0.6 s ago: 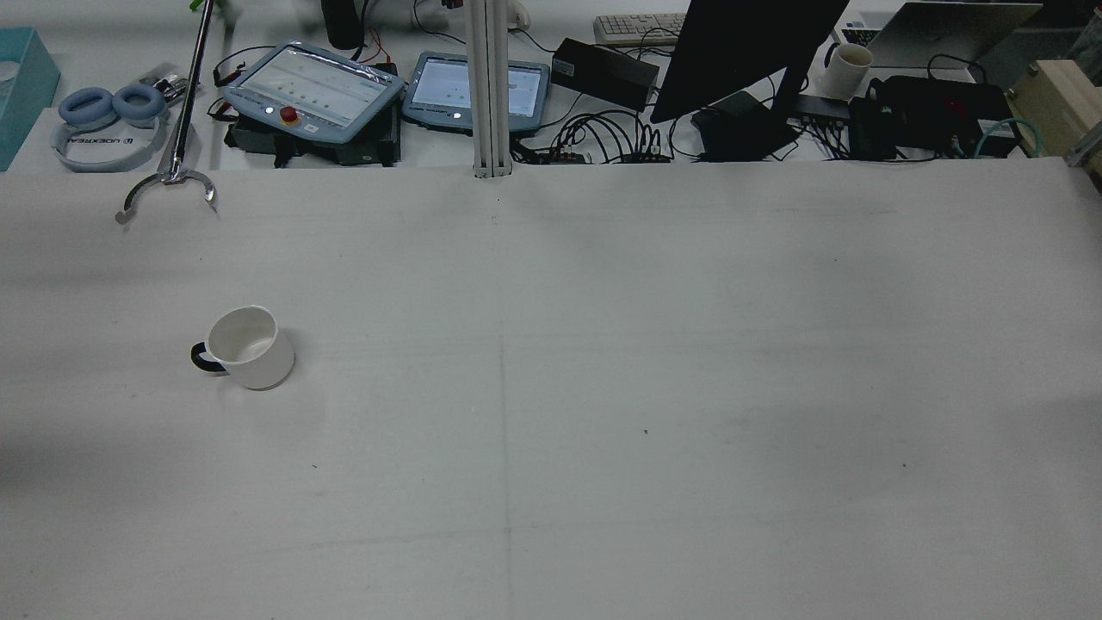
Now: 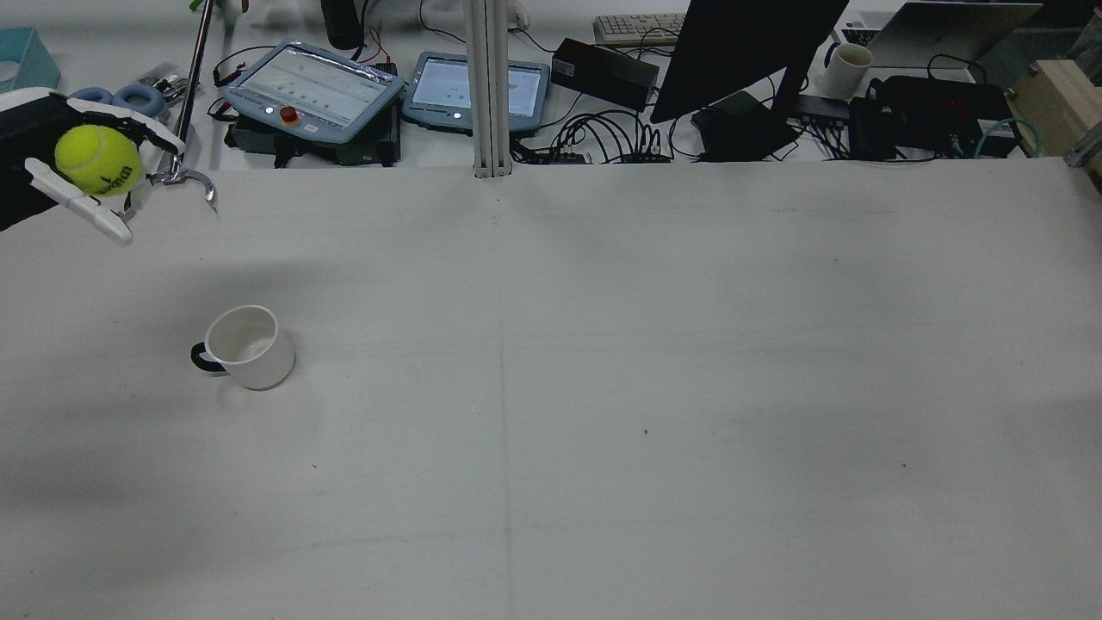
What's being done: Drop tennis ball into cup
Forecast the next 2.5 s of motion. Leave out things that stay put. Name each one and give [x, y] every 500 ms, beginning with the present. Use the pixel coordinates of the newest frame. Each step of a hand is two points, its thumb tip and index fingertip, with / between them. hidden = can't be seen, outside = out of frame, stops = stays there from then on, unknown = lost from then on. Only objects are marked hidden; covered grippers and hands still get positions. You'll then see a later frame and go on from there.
yellow tennis ball: [98, 160] [160, 209] [168, 227] [185, 246] [232, 311] [250, 347]
robot hand: [127, 238]/[181, 148] [185, 278]/[240, 190] [192, 289]/[248, 208] [209, 299]/[263, 216] [215, 294]/[257, 181] [170, 233]/[196, 97]

